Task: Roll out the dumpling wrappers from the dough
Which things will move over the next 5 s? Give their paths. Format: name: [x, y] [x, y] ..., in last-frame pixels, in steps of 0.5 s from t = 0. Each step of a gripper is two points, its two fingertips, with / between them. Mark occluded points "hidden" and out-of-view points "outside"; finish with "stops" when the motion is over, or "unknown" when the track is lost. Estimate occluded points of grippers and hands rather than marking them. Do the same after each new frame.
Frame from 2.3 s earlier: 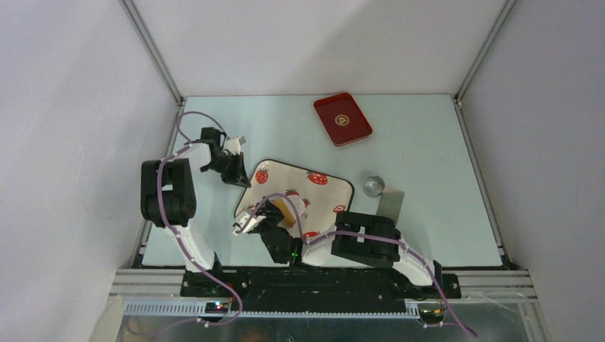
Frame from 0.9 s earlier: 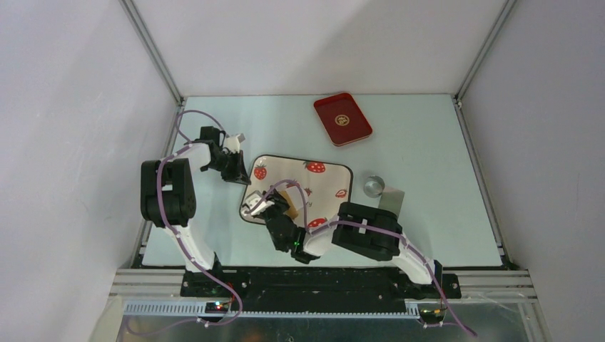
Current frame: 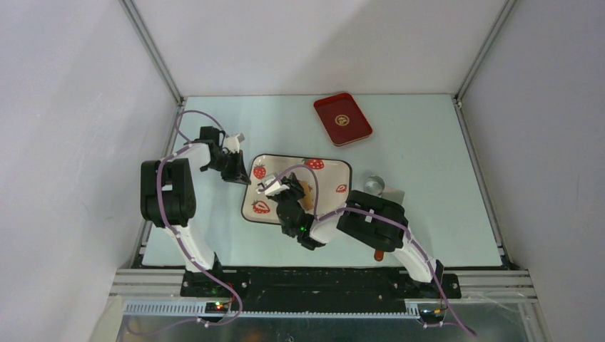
wooden rolling pin: [304, 196] [297, 197] [293, 197] [288, 199] [284, 201] [283, 201] [286, 199] [289, 197] [289, 197] [285, 201] [279, 203]
robot's right gripper: [287, 175]/[293, 173] [278, 180]/[283, 177] [273, 181]/[278, 178] [268, 183]/[273, 179] [258, 186]/[263, 183] [263, 184]/[269, 180] [266, 182]/[272, 179] [271, 178]/[277, 175] [268, 180]/[274, 177] [262, 186]/[267, 182] [255, 191]/[260, 186]

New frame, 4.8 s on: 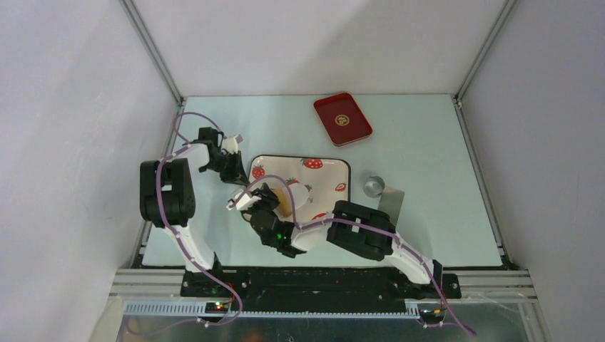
wooden rolling pin: [282, 202] [274, 206] [294, 177] [326, 174] [311, 191] [305, 184] [300, 177] [289, 186] [283, 198] [285, 194] [286, 193]
white dough: [295, 196] [295, 196] [295, 196] [296, 196] [292, 198] [286, 197] [280, 196] [279, 196] [280, 196] stops
robot's left gripper: [249, 184]/[249, 184] [249, 184]/[249, 184] [249, 183]/[249, 183] [251, 180]/[251, 180] [251, 182]/[251, 182] [238, 172]/[242, 173] [224, 170]/[243, 176] [228, 178]/[244, 182] [231, 178]/[244, 180] [238, 180]/[238, 180] [240, 180]/[240, 180]
robot's right gripper: [259, 188]/[264, 184] [251, 193]/[255, 189] [266, 165]/[270, 160] [302, 154]/[307, 148] [290, 170]/[296, 166] [287, 152]/[293, 147] [273, 133]/[280, 128] [252, 180]/[256, 174] [254, 199]/[257, 193] [254, 195]/[257, 189] [261, 186]/[264, 180]

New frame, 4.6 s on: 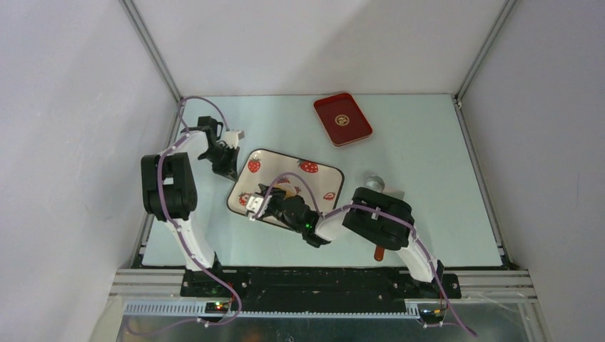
wooden rolling pin: [285, 191] [286, 194] [281, 208] [290, 200] [296, 195] [291, 198] [287, 201] [282, 206] [283, 203] stops
robot's right gripper: [256, 190]/[259, 184] [258, 192]/[261, 186] [253, 204]/[257, 198] [265, 187]/[270, 182] [270, 182]/[276, 178] [264, 188]/[269, 184] [261, 191]/[266, 186] [256, 197]/[261, 191] [258, 191]/[263, 187] [261, 185]/[267, 180] [263, 183]/[268, 179]

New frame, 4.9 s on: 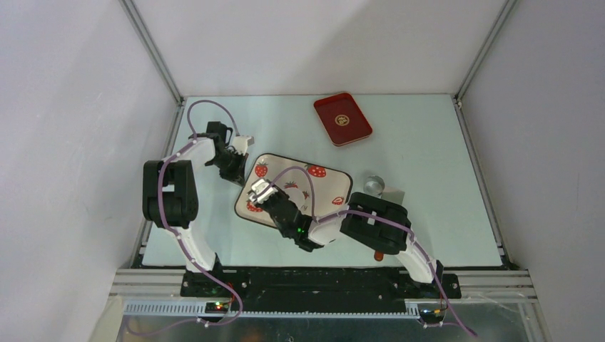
wooden rolling pin: [285, 201] [287, 200] [291, 198] [295, 195] [295, 197] [292, 199] [290, 200] [288, 203] [284, 209] [286, 206] [289, 202]
robot's right gripper: [262, 183]/[268, 179] [266, 179]/[272, 175] [272, 175]/[278, 172] [281, 170]/[288, 168] [272, 178]/[278, 175] [268, 182]/[274, 178] [265, 184]/[271, 180] [262, 187]/[268, 183] [257, 193]/[262, 188] [256, 197]/[261, 192] [268, 181]/[274, 177]

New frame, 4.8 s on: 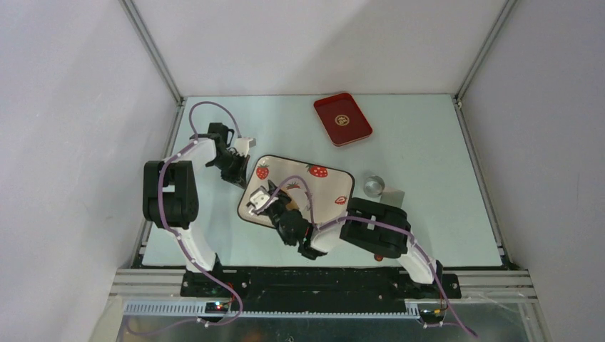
robot's right gripper: [262, 184]/[268, 180] [267, 186]/[273, 182] [264, 189]/[270, 184] [267, 184]/[273, 180] [269, 182]/[275, 179] [272, 180]/[278, 176] [274, 178]/[281, 175] [279, 174]/[285, 171] [283, 171]/[290, 169] [285, 170]/[292, 168] [277, 178]/[283, 174]

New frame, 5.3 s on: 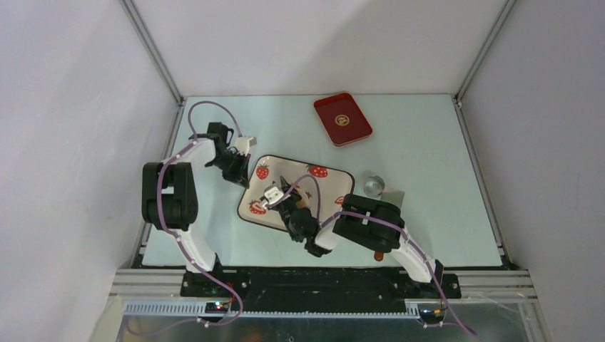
wooden rolling pin: [297, 199] [296, 201] [294, 203] [291, 206] [289, 206] [283, 214] [284, 214] [292, 200] [299, 189] [294, 196] [290, 202]
robot's right gripper: [274, 181]/[280, 177] [270, 185]/[276, 181] [267, 189]/[272, 185] [264, 194]/[269, 189] [262, 199]/[266, 193] [255, 209]/[259, 203] [253, 210]/[256, 204] [262, 167]/[267, 161] [272, 178]/[277, 174] [271, 185]/[275, 180] [263, 193]/[267, 188]

